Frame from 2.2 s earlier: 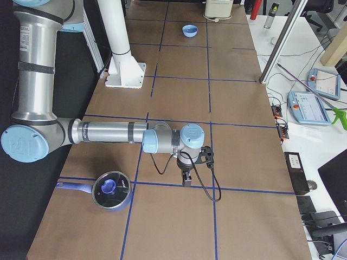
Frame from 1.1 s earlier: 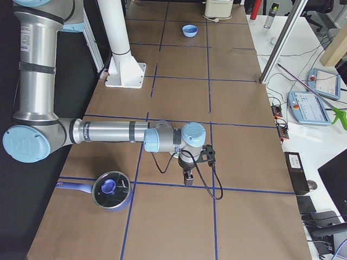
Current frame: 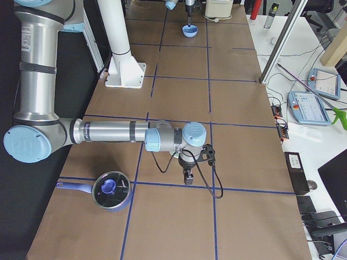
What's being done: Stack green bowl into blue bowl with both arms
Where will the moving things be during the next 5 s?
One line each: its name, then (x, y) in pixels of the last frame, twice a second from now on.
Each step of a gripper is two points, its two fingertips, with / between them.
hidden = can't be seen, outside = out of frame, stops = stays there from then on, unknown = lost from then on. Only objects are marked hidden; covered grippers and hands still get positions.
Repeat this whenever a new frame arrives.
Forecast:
blue bowl: (190, 31) (190, 31) (194, 31) (196, 39) (193, 56) (192, 69) (191, 72) stops
left gripper: (189, 185)/(189, 182) (189, 185)/(189, 182) (189, 185)/(189, 182) (189, 185)/(189, 182) (188, 185)/(188, 182) (188, 185)/(188, 183) (188, 185)/(188, 183) (188, 185)/(188, 183) (189, 184)/(189, 182) (189, 182)/(189, 180) (187, 176)/(187, 171)
right gripper: (189, 27)/(189, 24) (188, 30)/(188, 28) (192, 30)/(192, 27) (194, 37)/(194, 35) (191, 53)/(191, 50) (190, 66)/(189, 63) (193, 63)/(192, 61) (198, 56)/(197, 53) (201, 52)/(199, 49) outside outside

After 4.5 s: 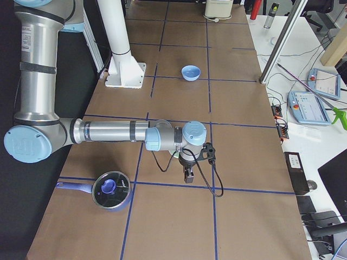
green bowl: (179, 149) (179, 149) (179, 149) (180, 148) (180, 146) (187, 126) (193, 97) (192, 72) (191, 68) (191, 70) (191, 71)
left gripper: (189, 183)/(189, 180) (187, 176)/(187, 172) (184, 170)/(185, 163) (182, 164)/(183, 158) (179, 160)/(180, 155) (183, 138)/(184, 135) (186, 105)/(188, 103) (182, 77)/(185, 76) (182, 72)/(185, 70) (182, 73)/(186, 72) (185, 77)/(189, 75)

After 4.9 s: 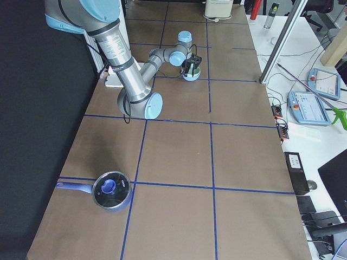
left gripper: (183, 75)/(187, 73) (191, 84)/(194, 81) (200, 93)/(202, 90) (205, 111)/(207, 107) (200, 161)/(200, 158) (194, 185)/(194, 182) (188, 187)/(188, 184) (182, 190)/(182, 187) (179, 191)/(179, 188) stops

